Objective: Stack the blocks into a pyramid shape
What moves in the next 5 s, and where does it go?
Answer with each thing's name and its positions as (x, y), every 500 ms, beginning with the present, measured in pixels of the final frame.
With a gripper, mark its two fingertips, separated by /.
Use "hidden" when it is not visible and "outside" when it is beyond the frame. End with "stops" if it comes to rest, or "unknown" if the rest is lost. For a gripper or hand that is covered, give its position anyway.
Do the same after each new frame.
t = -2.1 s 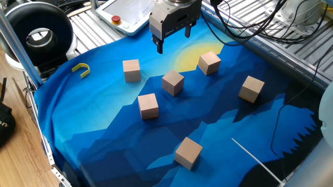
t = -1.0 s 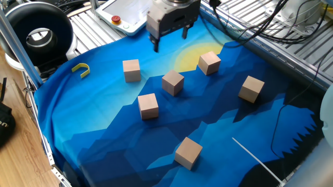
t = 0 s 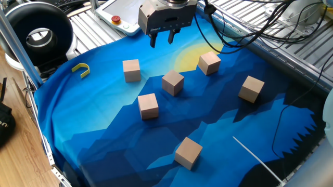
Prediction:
gripper: (160, 42)/(162, 42) (160, 43)/(162, 43) (159, 44)/(161, 44) (159, 54)/(161, 53) (158, 68)/(160, 68) (163, 73)/(165, 72) (164, 73)/(166, 72) (167, 71)/(168, 70) (163, 65)/(165, 64) (154, 57)/(156, 56) (150, 54)/(152, 53)

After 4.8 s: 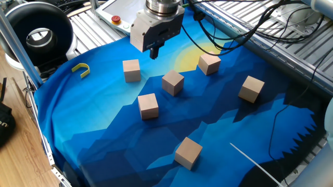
wooden cube: (148, 106) (148, 106) (148, 106) (148, 106) (148, 106) (148, 106) (148, 106) (148, 106) (148, 106) (148, 106) (155, 104)
gripper: (152, 55)/(153, 54) (148, 54)/(150, 53) (146, 58)/(147, 57) (152, 52)/(154, 51) (157, 49)/(159, 48) (155, 47)/(157, 46) (128, 56)/(130, 56) (103, 89)/(105, 89) (120, 107)/(122, 107) (135, 110)/(137, 109) (147, 107)/(149, 105)

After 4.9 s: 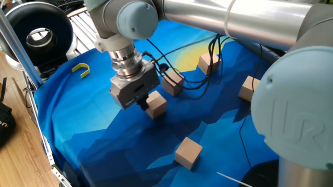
wooden cube: (155, 104) (159, 101) (161, 99) (161, 99) (163, 99) (165, 98) (166, 97) (167, 94) stops
gripper: (144, 108)/(146, 107) (150, 104)/(151, 102) (148, 97)/(150, 96) (146, 103)/(147, 101) (156, 106)/(157, 105) (160, 106)/(162, 105) (161, 103)/(162, 102) (161, 100)/(162, 98) (161, 97)/(162, 96) (146, 97)/(147, 95) (139, 70)/(140, 69)

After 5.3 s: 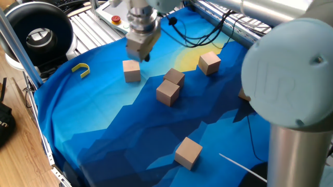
gripper: (146, 59)/(147, 58) (158, 60)/(159, 59) (162, 67)/(163, 66) (165, 70)/(166, 69) (167, 72)/(168, 71) (168, 71)/(169, 70) (163, 70)/(164, 69) (150, 76)/(151, 75) (144, 91)/(145, 90) (147, 99)/(148, 98) (156, 98)/(157, 97)

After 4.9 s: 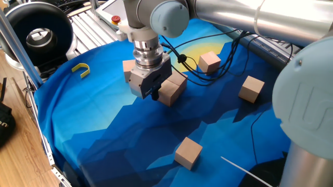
gripper: (155, 98)/(156, 97) (157, 96)/(158, 95) (156, 93)/(157, 92) (155, 89)/(156, 88) (154, 89)/(155, 88) (156, 95)/(157, 94) (165, 99)/(166, 97) (165, 101)/(166, 100) (160, 99)/(161, 98) (161, 97)/(162, 96) (162, 96)/(163, 94)

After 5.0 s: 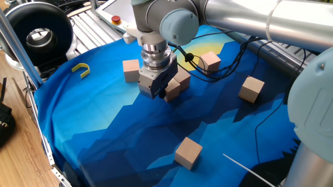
gripper: (162, 96)/(163, 94) (162, 96)/(163, 94) (161, 97)/(162, 95) (149, 91)/(150, 90) (141, 67)/(142, 66) (149, 58)/(150, 57) (162, 59)/(163, 58) (168, 62)/(169, 61) (171, 65)/(172, 64) (172, 66)/(173, 65) (173, 68)/(174, 66)

